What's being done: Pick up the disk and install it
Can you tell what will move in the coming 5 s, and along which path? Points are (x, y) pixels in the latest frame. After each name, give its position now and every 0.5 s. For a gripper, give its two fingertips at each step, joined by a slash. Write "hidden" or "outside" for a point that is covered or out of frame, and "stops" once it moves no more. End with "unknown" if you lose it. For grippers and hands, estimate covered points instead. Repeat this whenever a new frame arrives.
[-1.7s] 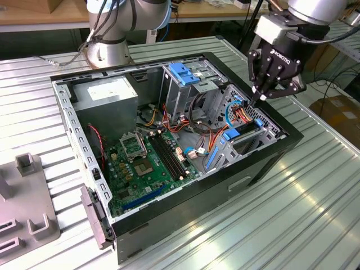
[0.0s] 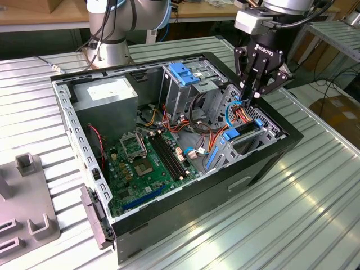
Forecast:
gripper: (246, 98)/(252, 103) (246, 99)/(252, 103) (246, 99)/(252, 104) (244, 98)/(251, 103) (243, 99)/(250, 103) (244, 99)/(251, 103) (246, 101)/(248, 102) (249, 104)/(251, 105) (248, 105)/(250, 106) (245, 106)/(247, 108) (245, 109)/(247, 111)

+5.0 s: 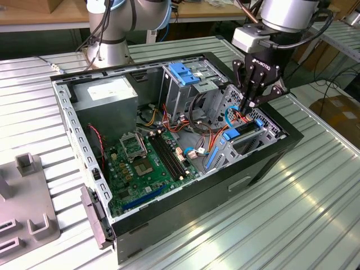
gripper: (245, 109)/(247, 111) (245, 111)/(247, 112) (245, 113)/(247, 115) (247, 114)/(248, 116) (246, 115)/(248, 117) (247, 116)/(248, 118) (246, 118)/(248, 120) stops

